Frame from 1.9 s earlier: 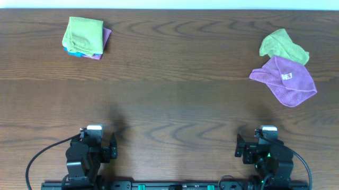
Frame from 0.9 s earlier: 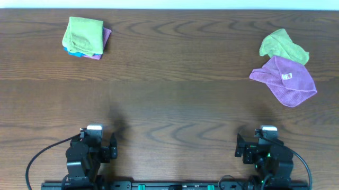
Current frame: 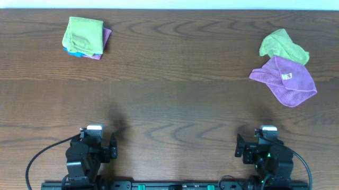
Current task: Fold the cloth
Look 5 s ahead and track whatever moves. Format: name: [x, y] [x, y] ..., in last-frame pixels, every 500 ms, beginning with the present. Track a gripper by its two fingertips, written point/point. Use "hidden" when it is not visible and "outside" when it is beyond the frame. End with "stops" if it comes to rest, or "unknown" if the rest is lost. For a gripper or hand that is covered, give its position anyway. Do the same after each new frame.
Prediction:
robot's right gripper: [239, 135]/[266, 136] [239, 135]/[266, 136] [239, 135]/[266, 136] [239, 135]/[266, 136] [239, 135]/[266, 136] [241, 133]/[268, 137] [269, 92]/[300, 102] [292, 67]/[320, 82] [280, 72]/[305, 85] [279, 79]/[294, 87] [283, 83]/[283, 83]

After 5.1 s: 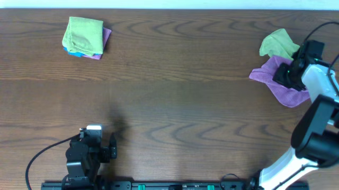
purple cloth with white tag: [284, 80] [251, 82] [219, 85] [213, 85] stops
robot's left gripper: [87, 132]/[113, 134] [87, 132]/[113, 134] [87, 132]/[113, 134] [87, 132]/[113, 134] [87, 132]/[113, 134] [87, 131]/[113, 133] [100, 123]/[124, 127] [122, 98]/[143, 100] [160, 85]/[176, 88] [163, 87]/[179, 85] [164, 85]/[180, 82]
robot's right gripper: [280, 79]/[280, 79] [226, 61]/[226, 61] [162, 93]/[166, 91] [149, 103]/[163, 96] [183, 87]/[205, 84] [209, 108]/[230, 110] [222, 112]/[242, 121] [227, 109]/[246, 119] [226, 109]/[244, 120] stops

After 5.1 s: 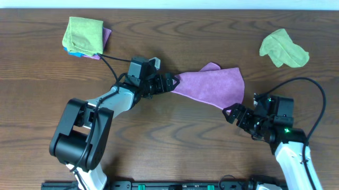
purple cloth with white tag: [213, 85] [213, 85] [213, 85] [214, 85] [215, 85] [213, 87] [213, 86] [213, 86] [198, 65] [199, 41] [196, 57]
robot's left gripper: [164, 85]/[180, 82] [168, 86]/[185, 83] [169, 85]/[185, 82] [180, 86]/[182, 86] [182, 88]/[182, 88] [177, 90]/[177, 90] [178, 91]/[178, 91] [180, 91]/[180, 91] [172, 49]/[172, 49] [160, 32]/[160, 32] [161, 41]/[161, 41]
robot's right gripper: [224, 110]/[242, 121] [224, 110]/[242, 121] [224, 110]/[242, 121] [224, 110]/[242, 121] [230, 104]/[248, 117] [228, 99]/[242, 112] [233, 107]/[233, 107] [229, 101]/[229, 101] [231, 69]/[231, 69] [236, 32]/[236, 32] [231, 49]/[231, 49]

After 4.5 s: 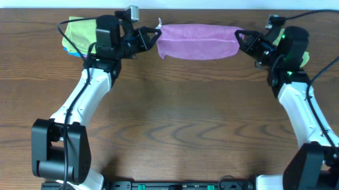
purple cloth with white tag: [199, 41] [196, 57] [193, 74] [191, 87] [192, 84] [193, 78] stops
robot's left gripper: [160, 32]/[160, 32] [161, 41]/[161, 41] [158, 83]/[158, 83] [159, 102]/[160, 102] [160, 89]/[161, 89] [162, 73]/[163, 73] [162, 71]/[162, 71] [146, 66]/[158, 65] [165, 64]/[165, 64] [168, 79]/[168, 79] [167, 81]/[167, 81]
robot's right gripper: [236, 32]/[236, 32] [231, 49]/[231, 49] [227, 86]/[227, 86] [225, 106]/[225, 106] [226, 89]/[226, 89] [222, 69]/[222, 69] [222, 69]/[222, 69] [214, 69]/[228, 73] [220, 71]/[240, 77] [217, 75]/[235, 83] [217, 73]/[227, 79]

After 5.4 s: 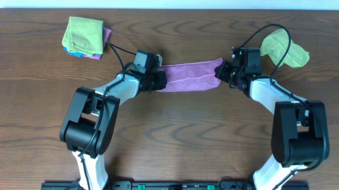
purple cloth with white tag: [190, 76] [181, 74] [176, 75] [172, 76] [170, 77] [170, 78] [170, 78] [170, 78] [166, 71] [154, 54] [143, 36]
robot's left gripper: [167, 81]/[167, 81] [167, 82]/[167, 82] [166, 82]/[167, 82] [156, 68]/[156, 68] [147, 62]/[148, 62] [137, 66]/[157, 62] [139, 77]/[158, 72] [144, 98]/[159, 90] [151, 96]/[165, 87] [162, 85]/[166, 82] [154, 51]/[155, 51]
robot's right gripper: [216, 69]/[216, 69] [191, 63]/[191, 63] [175, 70]/[175, 70] [169, 71]/[169, 71] [149, 74]/[157, 73] [164, 66]/[178, 67] [212, 83]/[236, 82] [225, 120]/[248, 120] [225, 125]/[247, 127] stops

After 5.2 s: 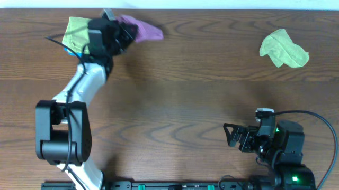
purple cloth with white tag: [139, 30] [99, 4] [84, 12] [88, 24] [90, 31] [89, 34] [89, 35] [89, 35] [88, 36] [85, 35] [70, 34]
folded green cloth: [84, 36] [84, 36] [84, 36] [84, 36] [84, 37] [84, 38] [84, 38] [85, 38] [85, 38] [83, 38] [74, 37]
robot's left gripper: [135, 25]/[135, 24] outside [81, 8]/[81, 8] [85, 26]/[85, 26] [83, 38]/[86, 35] [76, 49]/[83, 42] [69, 48]/[85, 33] [63, 33]/[74, 23] [85, 22]/[86, 22] [83, 25]/[84, 25] [66, 29]/[67, 28]

